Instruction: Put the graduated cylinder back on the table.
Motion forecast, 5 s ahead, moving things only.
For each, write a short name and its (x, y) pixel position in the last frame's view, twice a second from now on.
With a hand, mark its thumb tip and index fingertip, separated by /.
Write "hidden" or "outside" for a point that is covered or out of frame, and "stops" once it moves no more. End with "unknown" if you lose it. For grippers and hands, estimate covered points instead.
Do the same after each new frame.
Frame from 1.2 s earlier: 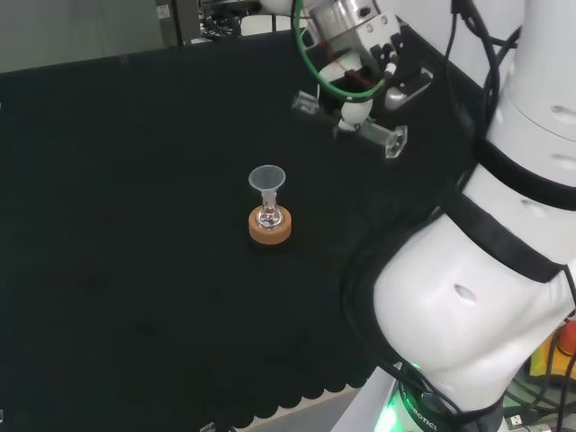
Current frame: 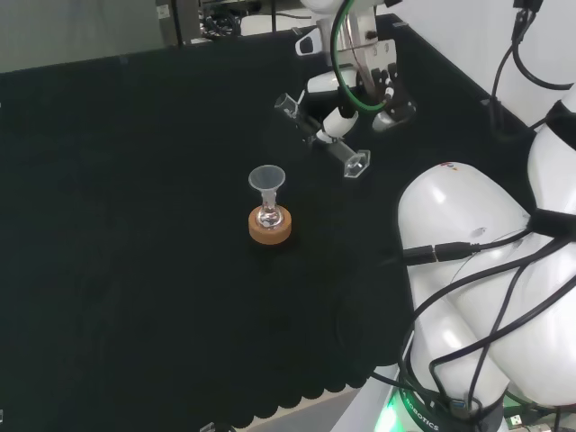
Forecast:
clear graduated cylinder: (321, 134) (312, 132) (305, 127) (297, 126) (290, 125) (283, 127) (280, 126) (278, 127) (275, 128) (273, 131) (271, 132)
five-fingered robot hand: (310, 141)/(298, 121) (301, 137)/(292, 117) (294, 131)/(287, 112) (288, 131)/(281, 111) (281, 130)/(276, 110) (274, 132)/(270, 112) (271, 131)/(267, 112) (269, 131)/(266, 112) (265, 133)/(263, 114) (263, 136)/(260, 117) (262, 137)/(258, 119)

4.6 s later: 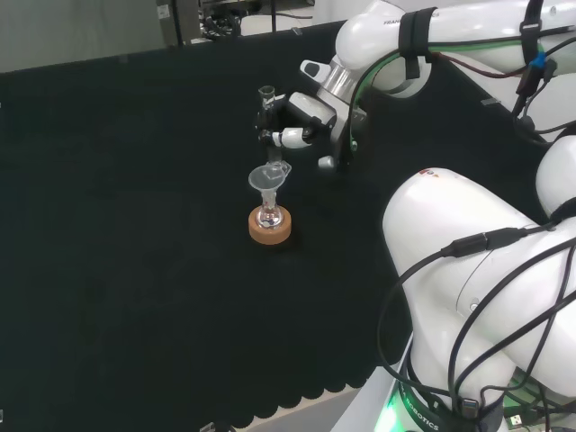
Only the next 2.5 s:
five-fingered robot hand: (263, 137)/(259, 118) (262, 137)/(258, 119) (263, 141)/(256, 122) (269, 136)/(260, 110) (275, 130)/(265, 98) (278, 127)/(267, 91)

